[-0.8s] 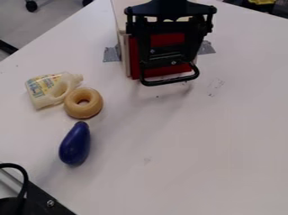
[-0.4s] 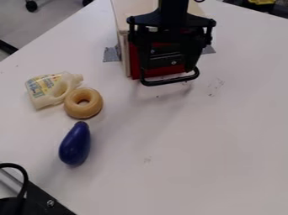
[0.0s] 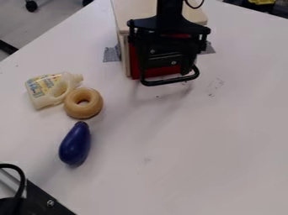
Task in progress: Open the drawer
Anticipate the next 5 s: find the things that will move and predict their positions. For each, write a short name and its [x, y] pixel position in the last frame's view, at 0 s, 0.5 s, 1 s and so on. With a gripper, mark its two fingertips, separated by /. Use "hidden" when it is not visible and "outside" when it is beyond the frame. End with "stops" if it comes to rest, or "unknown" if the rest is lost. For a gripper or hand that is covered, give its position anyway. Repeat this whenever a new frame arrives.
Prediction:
black robot gripper: [144, 70]/[184, 75] [135, 73]/[169, 83] [130, 80]/[158, 95] [132, 89]/[155, 110] [137, 90]/[158, 113] [150, 79]/[169, 101] [158, 68]/[175, 89] [152, 74]/[169, 95] [153, 80]/[166, 97] [159, 82]/[163, 92] [160, 86]/[164, 95]

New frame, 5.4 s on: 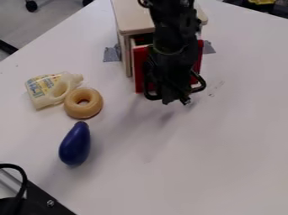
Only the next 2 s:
red drawer with black handle: [166, 60] [165, 70] [163, 78] [163, 82] [162, 82]
black robot gripper: [162, 95]/[165, 104] [156, 111]/[158, 120] [149, 124]/[151, 133] [142, 127]/[147, 141] [140, 115]/[156, 142]

